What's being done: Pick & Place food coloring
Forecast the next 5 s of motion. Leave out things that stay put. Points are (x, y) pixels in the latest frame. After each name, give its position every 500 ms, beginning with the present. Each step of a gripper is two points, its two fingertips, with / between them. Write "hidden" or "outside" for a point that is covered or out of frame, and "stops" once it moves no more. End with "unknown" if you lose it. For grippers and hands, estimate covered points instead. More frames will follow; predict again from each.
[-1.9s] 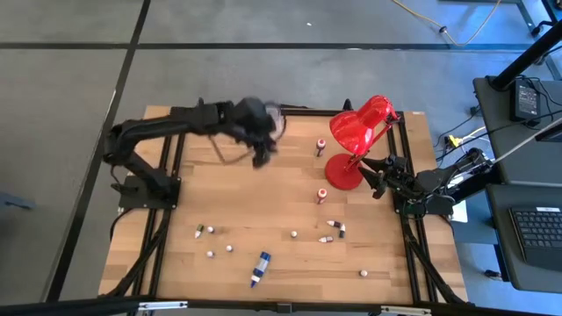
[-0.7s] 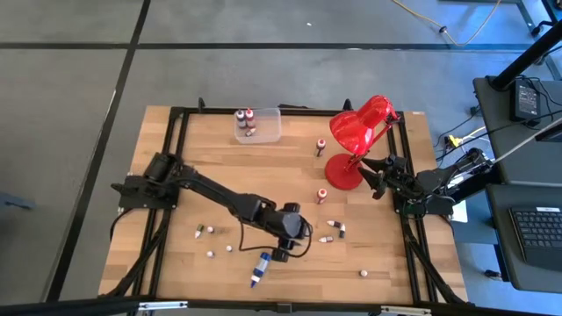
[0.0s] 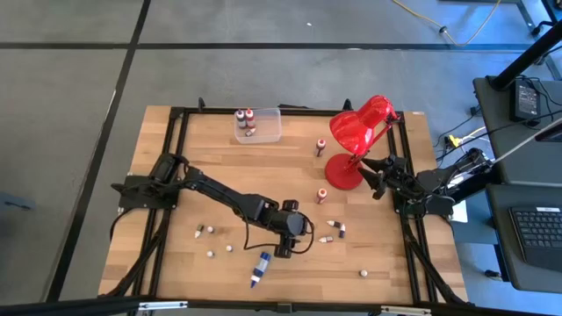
robot's left gripper: (302, 228)/(300, 241) (296, 228)/(295, 239) (295, 231)/(294, 238) (295, 232)/(294, 236) (289, 221)/(289, 225) (263, 143)/(265, 147) (252, 125)/(254, 128) (251, 132)/(252, 135) stops

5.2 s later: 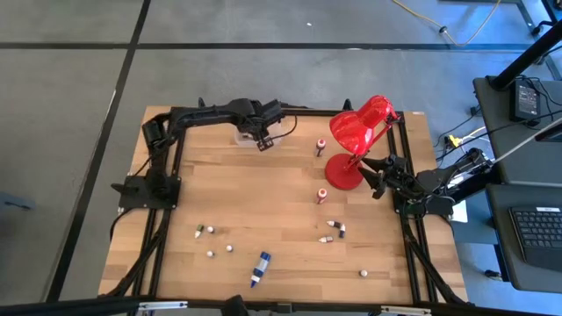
robot's left gripper: (258, 126)/(261, 132) (277, 154)/(278, 161) (270, 201)/(270, 209) (267, 223)/(267, 231) (267, 225)/(267, 233) (269, 226)/(268, 234) (270, 223)/(270, 232) (271, 217)/(270, 234) (235, 206)/(240, 220) (211, 214)/(220, 225) (204, 221)/(216, 229)

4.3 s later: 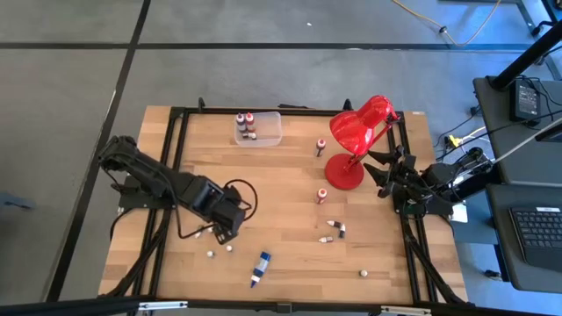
robot's left gripper: (217, 213)/(224, 226) (203, 217)/(215, 226) (204, 227)/(216, 233) (206, 223)/(218, 229) (204, 227)/(215, 233) (205, 227)/(214, 232) (206, 228)/(214, 232) (208, 229)/(215, 232) (210, 228)/(213, 230) (235, 206)/(238, 207) (253, 143)/(255, 145)

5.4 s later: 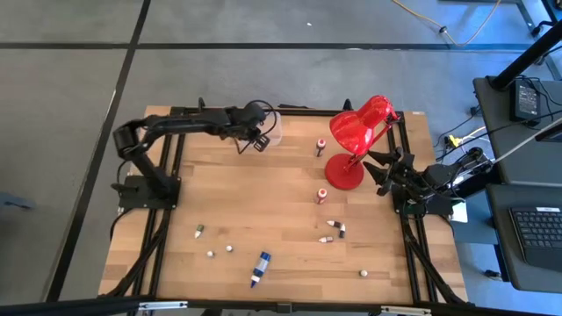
robot's left gripper: (254, 131)/(256, 133) (255, 135)/(257, 137) (255, 136)/(257, 137) (255, 136)/(259, 140) (262, 133)/(266, 136) (259, 171)/(262, 176) (215, 211)/(221, 213) (198, 227)/(205, 229) stops

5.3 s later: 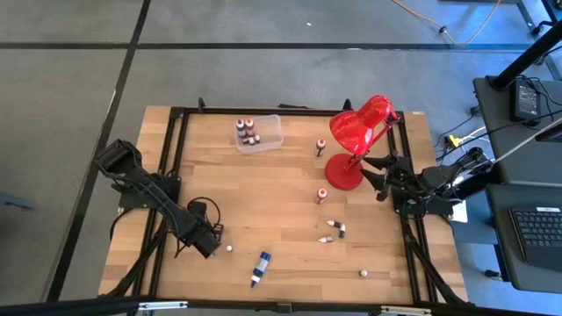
robot's left gripper: (196, 229)/(200, 230) (199, 226)/(203, 227) (200, 229)/(205, 230) (201, 230)/(204, 231) (215, 216)/(219, 217) (240, 167)/(243, 168) (262, 131)/(264, 133) (270, 132)/(272, 134) (271, 137)/(272, 140) (273, 138)/(274, 142) (273, 138)/(276, 144)
robot's right gripper: (360, 168)/(363, 158) (360, 166)/(364, 156) (360, 166)/(364, 156) (360, 166)/(364, 156) (361, 164)/(365, 155) (362, 161)/(367, 153) (364, 157)/(370, 150) stops

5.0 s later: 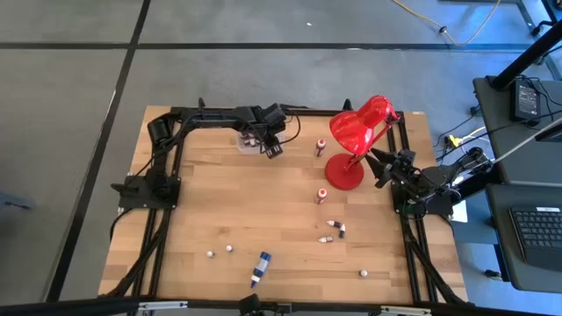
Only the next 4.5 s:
robot's left gripper: (273, 138)/(276, 144) (284, 137)/(287, 143) (289, 185)/(291, 193) (285, 196)/(287, 204) (285, 194)/(288, 202) (285, 194)/(288, 202) (284, 195)/(287, 203) (282, 195)/(285, 202) (281, 203)/(284, 211) (285, 208)/(287, 216)
robot's right gripper: (365, 155)/(371, 149) (361, 167)/(364, 157) (362, 179)/(361, 168) (354, 187)/(354, 171) (334, 200)/(336, 186) (322, 201)/(325, 188) (317, 200)/(320, 189) (319, 198)/(321, 192) (304, 195)/(306, 188) (283, 189)/(284, 182)

